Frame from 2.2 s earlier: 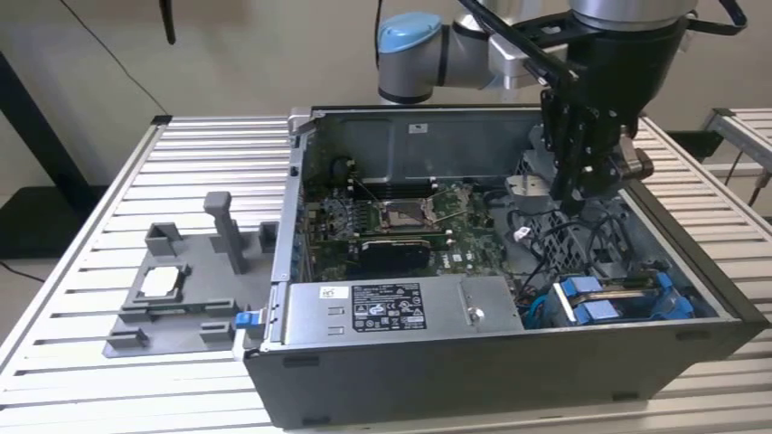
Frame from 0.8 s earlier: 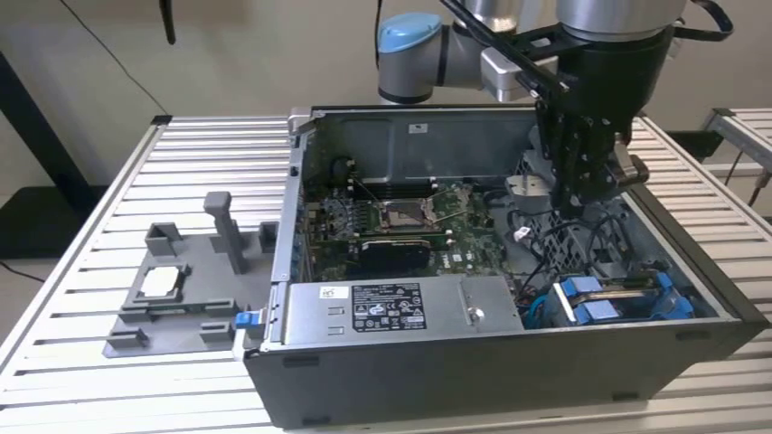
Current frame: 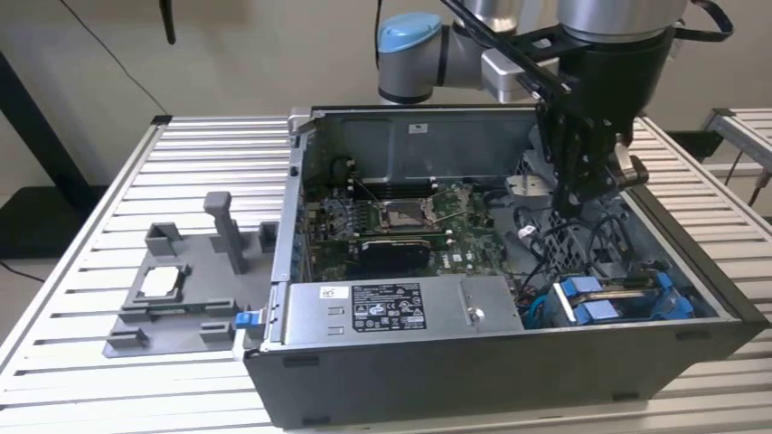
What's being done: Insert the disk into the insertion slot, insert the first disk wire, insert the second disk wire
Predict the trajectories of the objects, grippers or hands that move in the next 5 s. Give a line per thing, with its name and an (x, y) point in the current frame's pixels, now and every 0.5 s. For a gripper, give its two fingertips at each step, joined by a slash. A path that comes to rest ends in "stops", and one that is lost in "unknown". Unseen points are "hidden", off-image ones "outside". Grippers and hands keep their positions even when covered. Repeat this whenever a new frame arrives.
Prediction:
black disk cable: (543, 251) (547, 251) (551, 251) (555, 251) (558, 251) (560, 253) (563, 256) (564, 259) stops
gripper: (562, 210)/(566, 214) (567, 216)/(570, 220) (574, 222)/(578, 226) (584, 227)/(587, 231) (593, 231)/(596, 235) (600, 236)/(604, 240) (607, 241)/(611, 245) (613, 246)/(616, 250) (618, 247)/(621, 252) (621, 252)/(625, 257) (622, 254)/(625, 259)

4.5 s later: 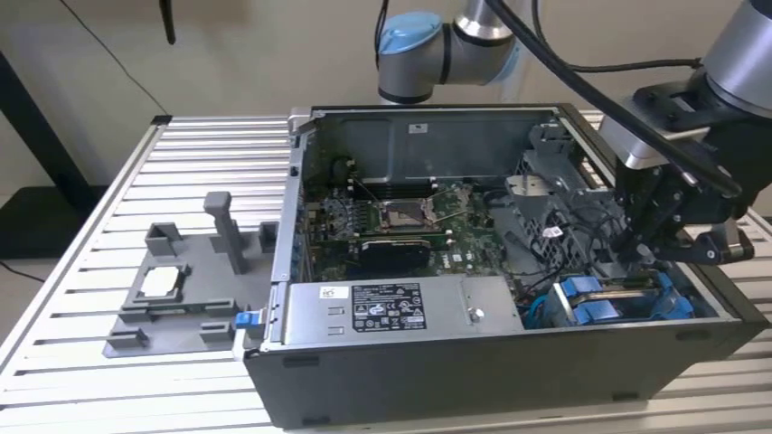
gripper: (621, 252)/(625, 257) (622, 254)/(625, 259) (621, 255)/(625, 260) (621, 255)/(625, 260) (620, 256)/(624, 261) (618, 257)/(621, 262) (616, 259)/(620, 265) (617, 262)/(620, 267) (617, 266)/(620, 271) stops

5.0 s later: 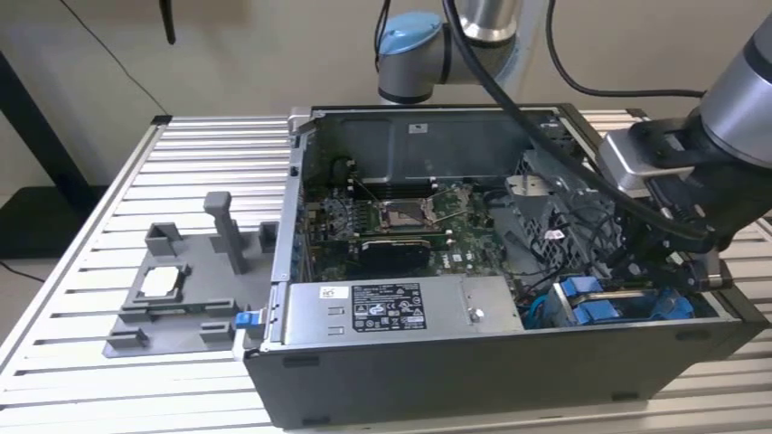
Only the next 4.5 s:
gripper: (616, 268)/(618, 274) (616, 269)/(618, 274) (616, 269)/(618, 275) (617, 270)/(619, 275) (617, 271)/(619, 276) (616, 273)/(619, 279) (615, 276)/(618, 281) (615, 270)/(621, 282) (622, 260)/(628, 272) (629, 249)/(636, 262)

